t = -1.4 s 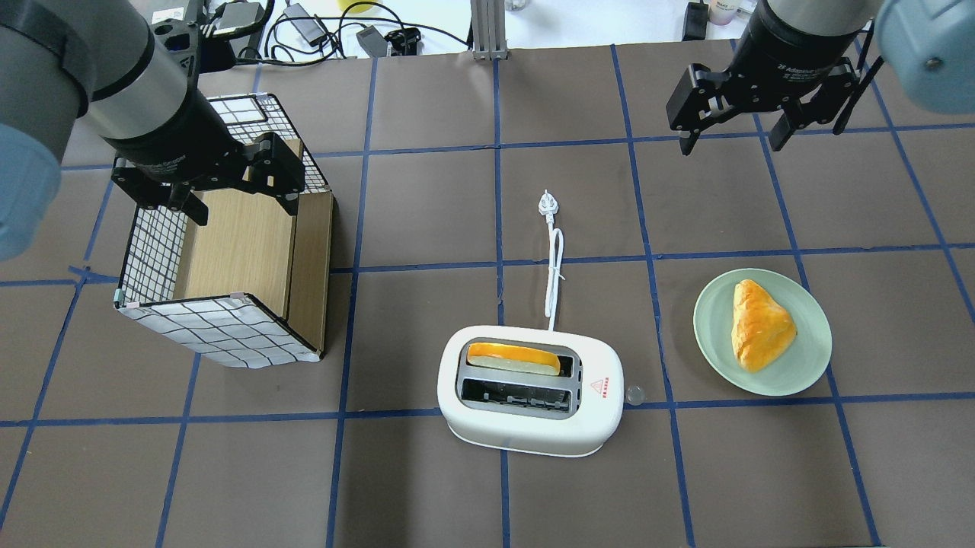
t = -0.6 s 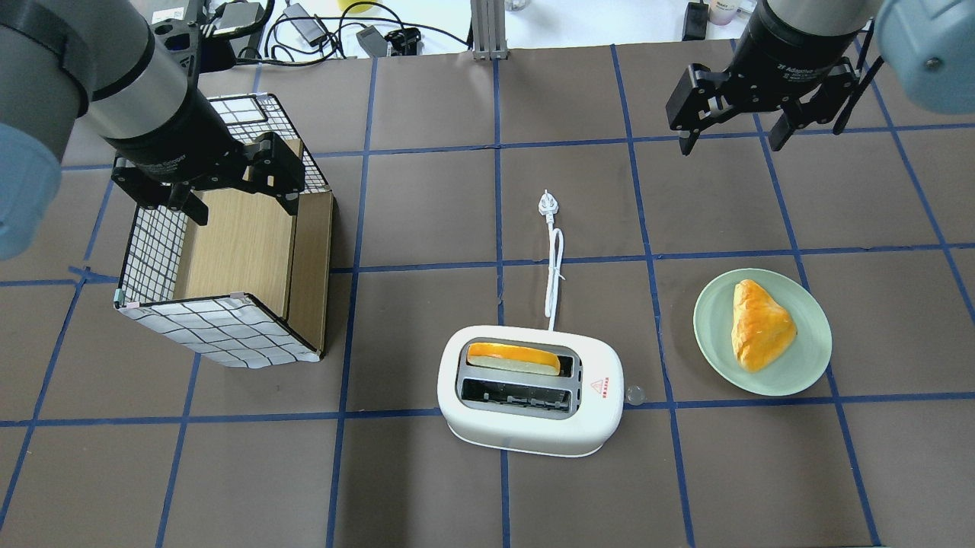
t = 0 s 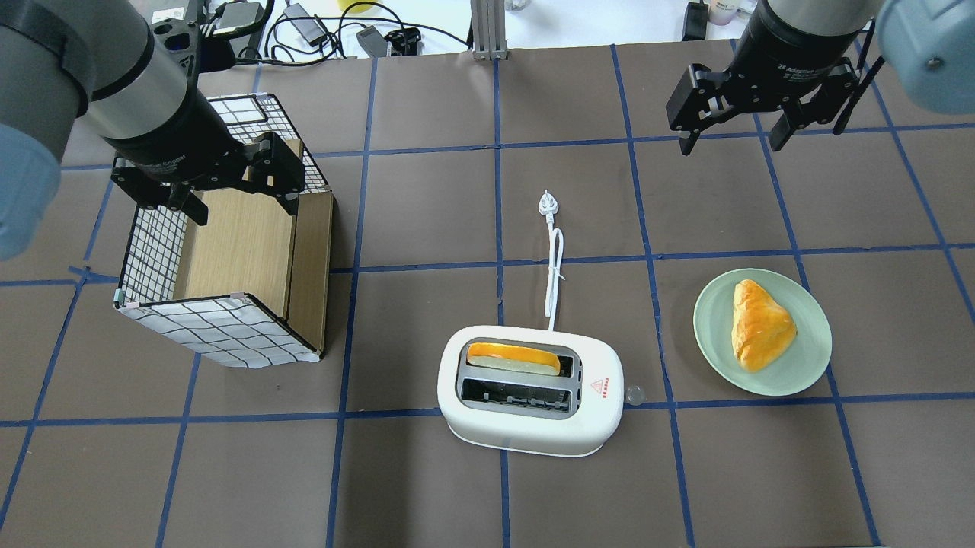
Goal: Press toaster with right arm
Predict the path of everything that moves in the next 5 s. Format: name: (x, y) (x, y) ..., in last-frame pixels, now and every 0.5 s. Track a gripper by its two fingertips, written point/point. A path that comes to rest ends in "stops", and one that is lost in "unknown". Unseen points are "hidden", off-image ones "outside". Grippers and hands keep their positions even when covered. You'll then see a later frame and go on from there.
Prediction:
robot's right gripper: (687, 148)/(770, 145) (690, 203)/(776, 205) (694, 286)/(758, 291) (695, 318)/(701, 319) (664, 353)/(665, 353) (645, 362)/(645, 362) (643, 367)/(644, 367) (631, 368)/(631, 368) (632, 386)/(632, 386) stops

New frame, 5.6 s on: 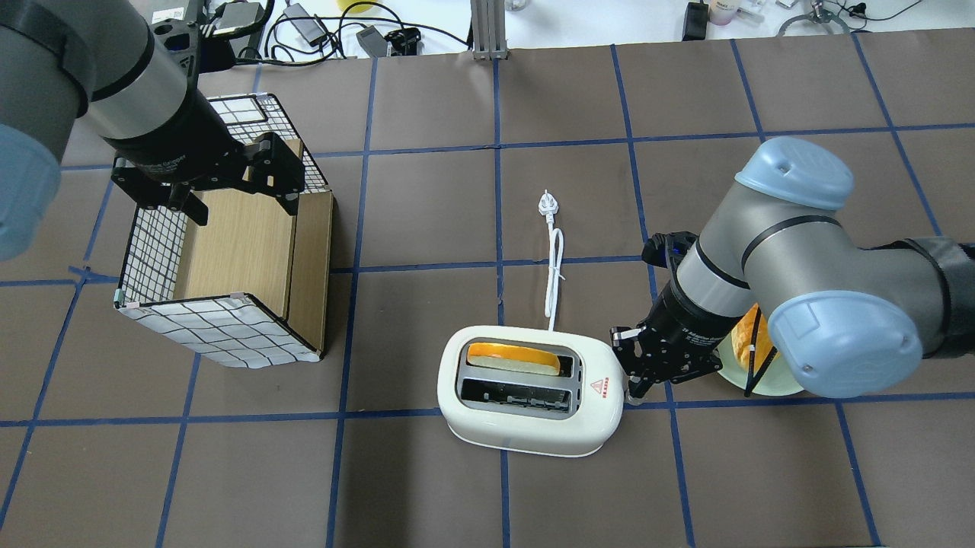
robot's right gripper: (634, 390)/(635, 390) (636, 389)/(636, 389) (638, 390)/(638, 390) (634, 395)/(635, 395) (630, 396)/(631, 396) (630, 395)/(630, 395) (635, 384)/(635, 384) (653, 336)/(653, 336) (690, 246)/(693, 247) (685, 147)/(738, 150) (685, 143)/(770, 143)

